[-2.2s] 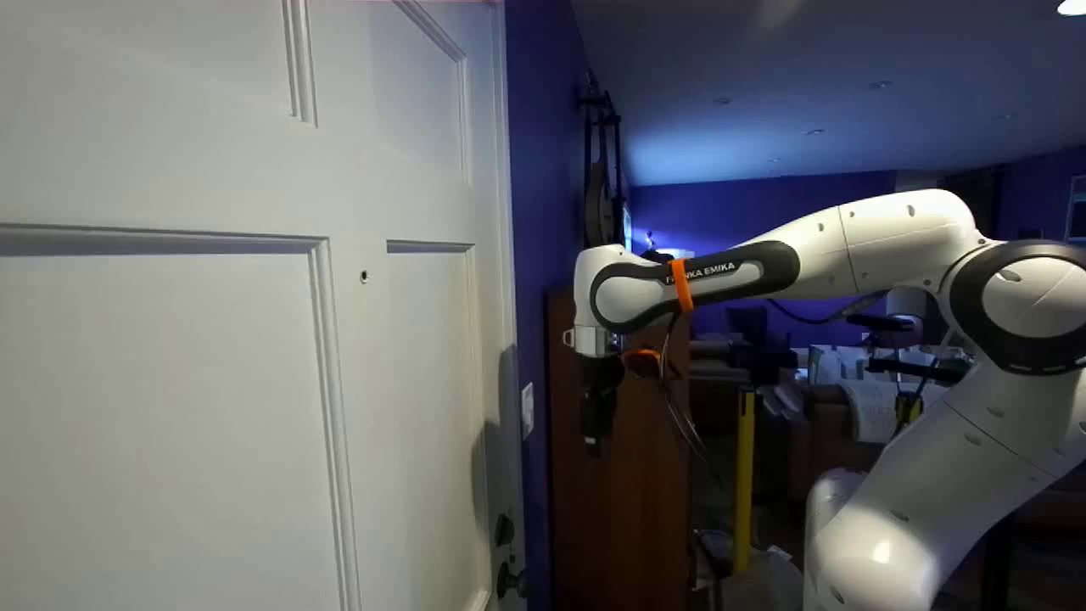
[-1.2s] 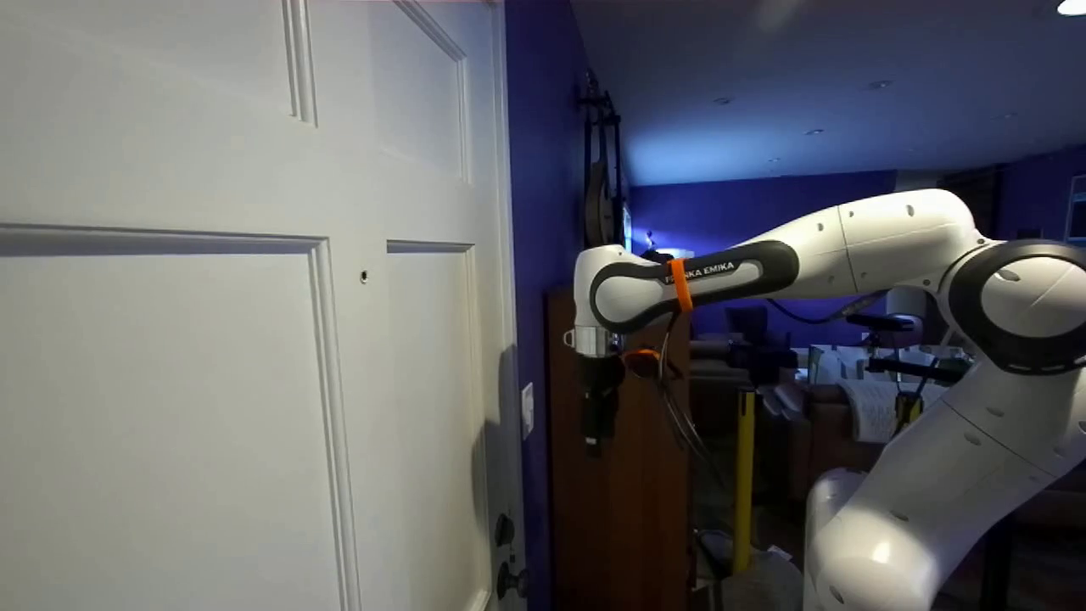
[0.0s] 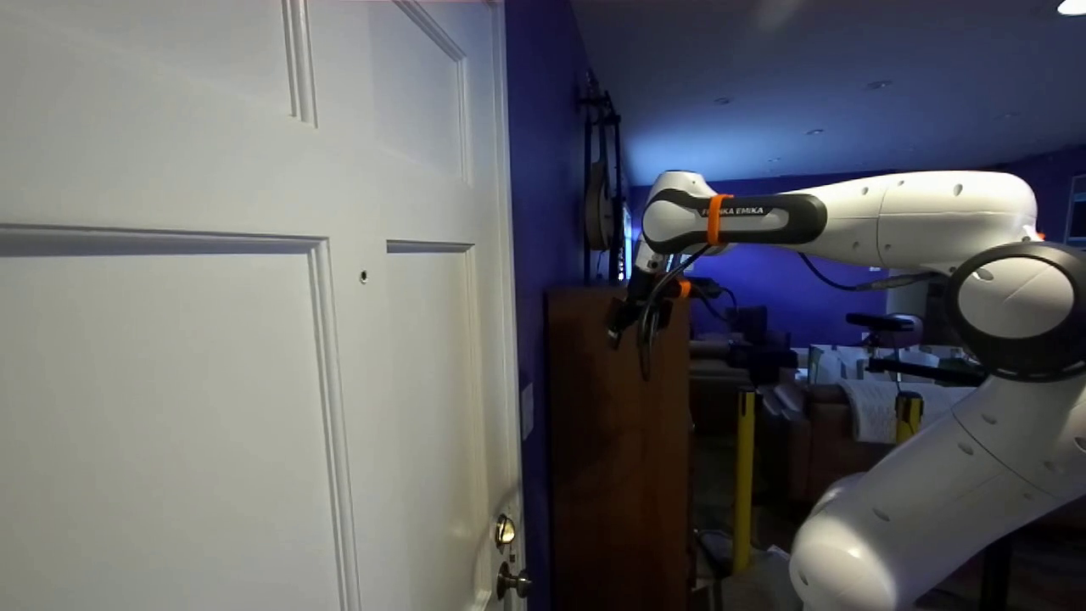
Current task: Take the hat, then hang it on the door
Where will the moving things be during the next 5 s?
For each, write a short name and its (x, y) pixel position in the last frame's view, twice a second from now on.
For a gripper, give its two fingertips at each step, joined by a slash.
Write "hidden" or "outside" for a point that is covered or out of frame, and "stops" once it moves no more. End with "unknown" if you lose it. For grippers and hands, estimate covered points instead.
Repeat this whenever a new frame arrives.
gripper: (647, 346)/(615, 349) (657, 325)/(625, 328) (679, 290)/(649, 293) (679, 289)/(649, 291) (680, 288)/(649, 291) (697, 258)/(665, 262) (708, 244)/(676, 249) (695, 237)/(666, 238) (690, 234)/(661, 235) (687, 239)/(660, 240) (682, 246)/(657, 247)

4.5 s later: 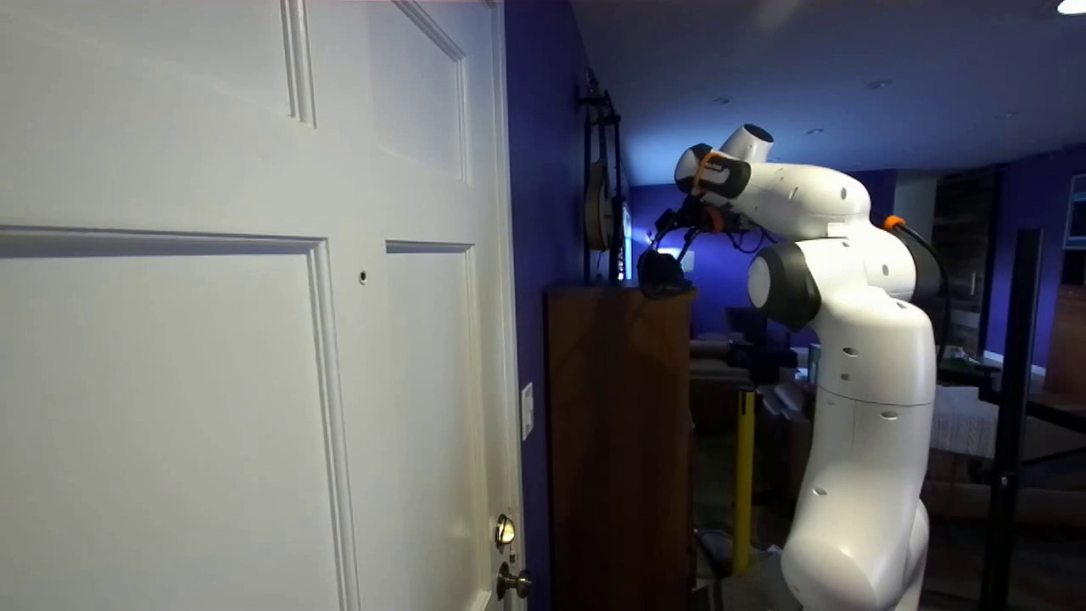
dark baseball cap: (662, 272) (662, 272) (662, 272) (662, 272) (661, 272) (660, 276) (657, 278) (641, 277) (615, 291) (599, 323) (604, 356)
gripper: (687, 240)/(659, 240) (681, 247)/(656, 247) (669, 250)/(645, 249) (661, 254)/(637, 252) (649, 258)/(638, 257) (644, 263)/(643, 263) (638, 269)/(637, 269) (625, 268)/(625, 268) (599, 281)/(598, 281) (584, 310)/(584, 310) (590, 342)/(589, 342)

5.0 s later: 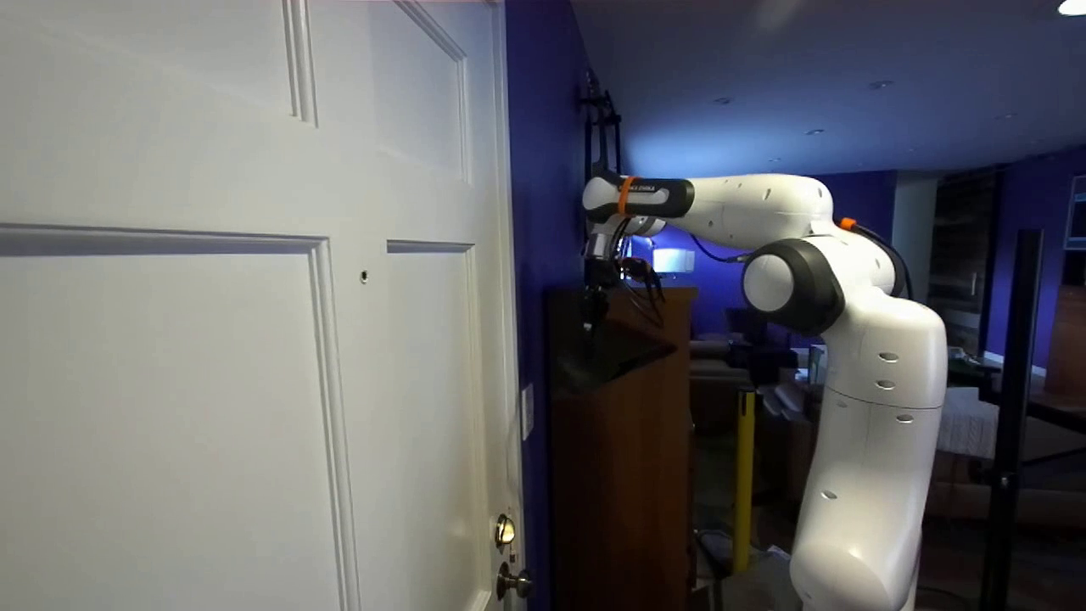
dark baseball cap: (604, 356) (610, 379) (606, 390) (600, 399) (595, 401) (591, 403) (579, 413) (547, 449) (515, 485) (500, 514) (498, 525)
gripper: (590, 342)/(589, 342) (594, 367)/(593, 367) (589, 385)/(589, 385) (578, 384)/(578, 385) (579, 384)/(579, 385) (579, 384)/(579, 385) (551, 389)/(551, 389) (508, 420)/(508, 420) (492, 455)/(493, 455) (491, 484)/(492, 485) (490, 492)/(491, 492)

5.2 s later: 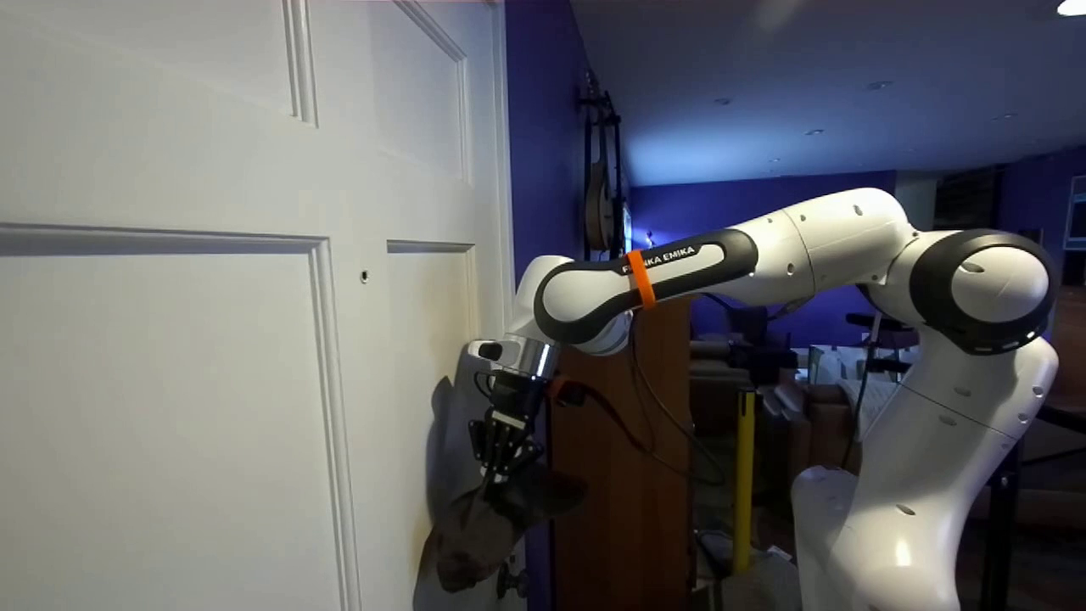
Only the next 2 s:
dark baseball cap: (497, 526) (483, 543) (469, 557) (465, 576) (478, 584)
gripper: (488, 495)/(489, 496) (477, 524)/(479, 525) (451, 541)/(453, 542) (411, 559)/(413, 561) (417, 585)/(420, 586)

